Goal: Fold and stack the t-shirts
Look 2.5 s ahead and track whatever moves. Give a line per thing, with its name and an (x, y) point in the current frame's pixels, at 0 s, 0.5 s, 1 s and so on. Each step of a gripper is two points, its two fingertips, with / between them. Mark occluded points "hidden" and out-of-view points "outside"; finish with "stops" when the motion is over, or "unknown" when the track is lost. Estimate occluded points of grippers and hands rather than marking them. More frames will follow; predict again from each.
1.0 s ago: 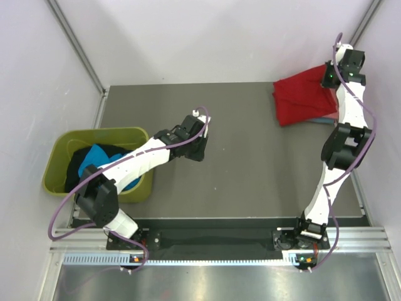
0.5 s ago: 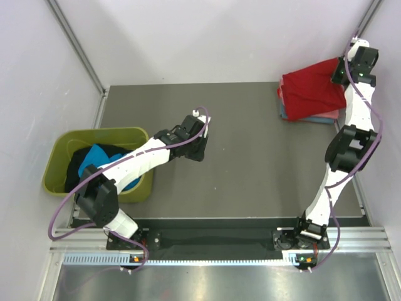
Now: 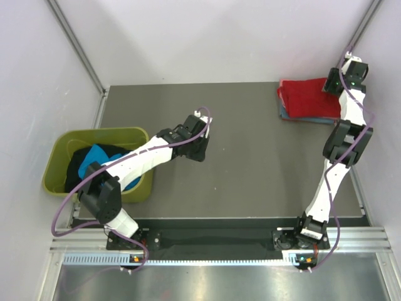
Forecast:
robot's left gripper: (201, 157)/(204, 158) (202, 155)/(205, 157) (202, 155)/(205, 156) (199, 150)/(203, 151) (186, 136)/(208, 139) (177, 133)/(198, 136)
robot's right gripper: (323, 88)/(335, 91) (316, 88)/(319, 89) (291, 113)/(293, 114) (289, 104)/(298, 107) (278, 129)/(300, 133) (286, 134)/(308, 139)

